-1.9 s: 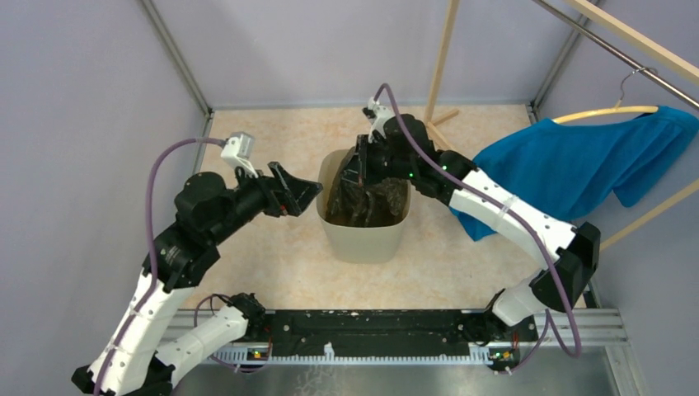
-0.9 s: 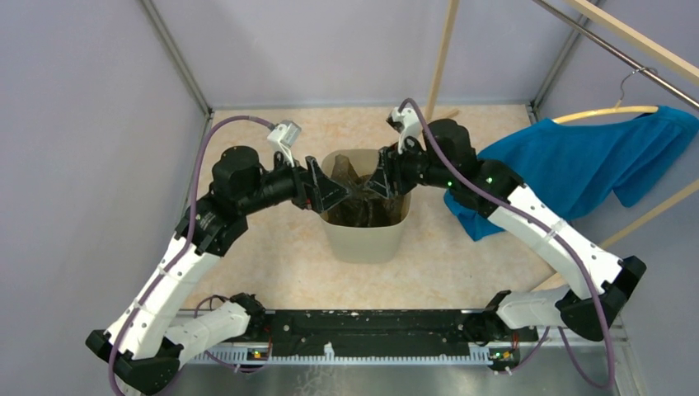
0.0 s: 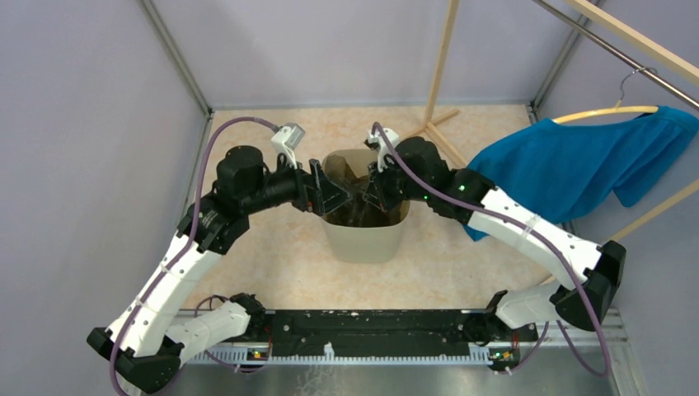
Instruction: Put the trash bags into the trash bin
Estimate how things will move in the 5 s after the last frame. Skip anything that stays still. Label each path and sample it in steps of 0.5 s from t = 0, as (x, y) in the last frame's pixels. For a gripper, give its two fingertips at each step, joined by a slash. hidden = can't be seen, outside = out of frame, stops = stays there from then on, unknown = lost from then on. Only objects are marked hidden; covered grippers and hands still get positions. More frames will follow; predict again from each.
robot's left gripper: (329, 186)/(351, 194) (338, 184)/(356, 188) (321, 175)/(339, 176) (329, 172)/(330, 172) (321, 200)/(321, 200) (317, 211)/(317, 211) (314, 223)/(314, 223) (316, 233)/(316, 233) (310, 234)/(318, 232) (275, 183)/(306, 193) (303, 171)/(333, 187)
robot's right gripper: (363, 196)/(364, 196) (370, 171)/(370, 171) (372, 172)/(372, 172) (382, 172)/(383, 172) (414, 197)/(414, 197) (419, 213)/(420, 212) (418, 225)/(418, 225) (420, 227)/(420, 227) (421, 212)/(429, 209) (384, 210)/(407, 189) (363, 222)/(387, 195)

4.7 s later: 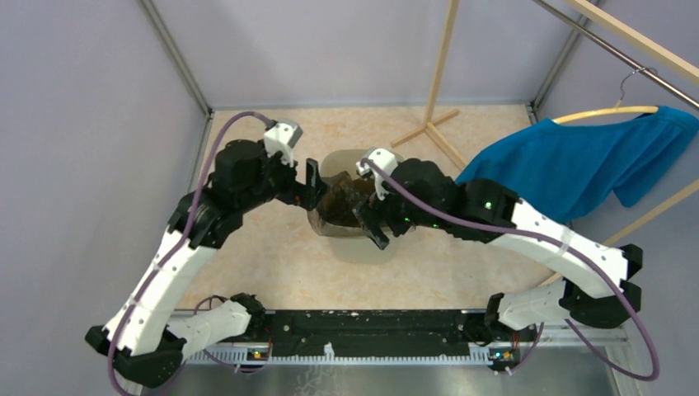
dark translucent trash bag: (357, 206) (357, 206) (357, 206) (358, 206) (361, 205) (365, 198) (364, 192) (364, 187) (363, 185) (362, 181) (362, 176)
robot's left gripper: (296, 173)/(327, 186) (307, 168)/(334, 183) (326, 167)/(346, 180) (333, 173)/(344, 180) (315, 170)/(315, 170) (297, 165)/(297, 165) (300, 155)/(300, 155) (311, 156)/(311, 156) (317, 165)/(317, 165) (326, 151)/(326, 151) (328, 147)/(328, 147)
robot's right gripper: (365, 229)/(388, 202) (359, 211)/(382, 187) (361, 197)/(370, 187) (366, 198)/(368, 196) (402, 186)/(402, 186) (431, 172)/(432, 172) (430, 160)/(430, 160) (419, 182)/(419, 182) (410, 193)/(411, 193) stops

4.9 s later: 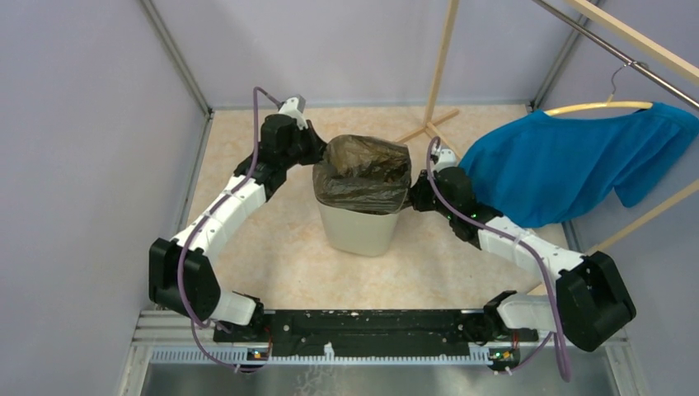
dark translucent trash bag: (362, 175) (366, 180) (365, 181) (364, 182) (364, 182) (364, 184) (363, 184) (363, 187) (364, 192) stops
blue t-shirt: (572, 164) (572, 164) (572, 164) (575, 171) (578, 179) stops
wooden clothes hanger: (601, 101) (601, 101) (601, 101) (617, 114) (635, 129) stops
robot's left gripper: (329, 147)/(329, 147) (328, 166)/(328, 166) (329, 172)/(329, 172) (312, 179)/(318, 178) (268, 183)/(300, 181) (295, 191)/(320, 193) (308, 204)/(323, 205) (313, 209)/(320, 210) (317, 221)/(317, 221) (316, 233)/(316, 233) (324, 231)/(324, 231)
robot's right gripper: (408, 192)/(408, 192) (412, 181)/(412, 181) (413, 199)/(413, 199) (423, 197)/(434, 195) (400, 206)/(420, 200) (397, 216)/(402, 215) (398, 218)/(399, 218) (399, 224)/(399, 224) (398, 233)/(398, 233) stops

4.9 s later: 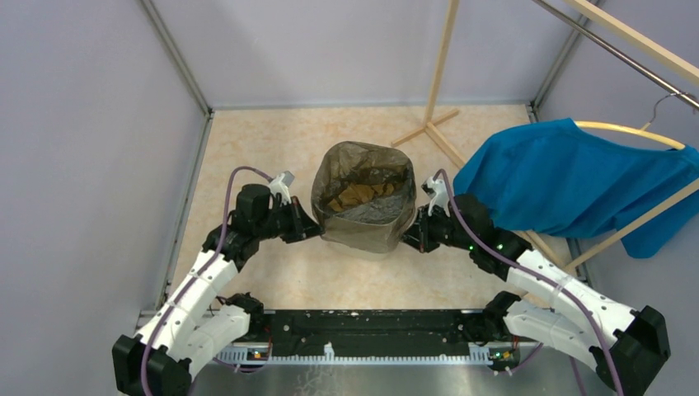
robot's right gripper: (399, 237)/(399, 237) (389, 260)/(399, 246) (386, 241)/(390, 238) (394, 251)/(394, 251) (401, 228)/(423, 216) (348, 188)/(364, 176) (356, 212)/(358, 210) (358, 220)/(358, 220) (356, 229)/(357, 228) (350, 234)/(357, 228) (345, 225)/(362, 214)

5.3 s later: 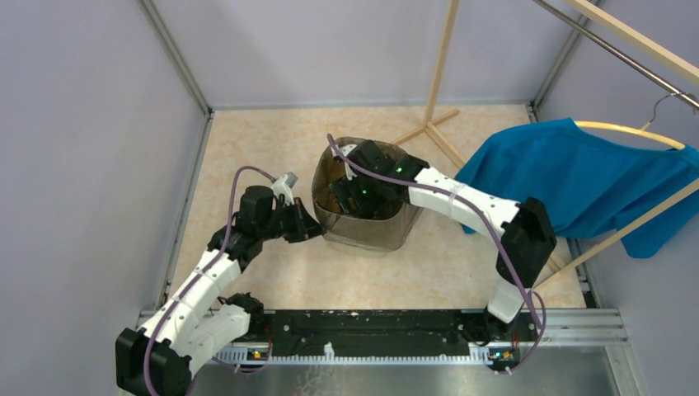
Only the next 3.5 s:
dark translucent trash bag: (368, 194) (368, 194) (368, 194) (368, 184) (373, 148) (371, 113) (366, 104) (366, 104)
beige trash bin: (366, 197) (366, 197) (366, 197) (366, 188) (371, 155) (369, 122) (364, 113) (364, 113)
robot's left gripper: (325, 230)/(325, 230) (319, 232)/(328, 231) (310, 236)/(329, 232) (318, 240)/(336, 235) (333, 201)/(352, 193) (330, 169)/(349, 159) (315, 181)/(336, 171) (281, 147)/(305, 151)
robot's right gripper: (344, 218)/(364, 205) (346, 225)/(368, 199) (370, 280)/(390, 260) (370, 248)/(399, 242) (375, 208)/(404, 208) (370, 164)/(397, 164) (376, 175)/(403, 172) (405, 178)/(428, 156)

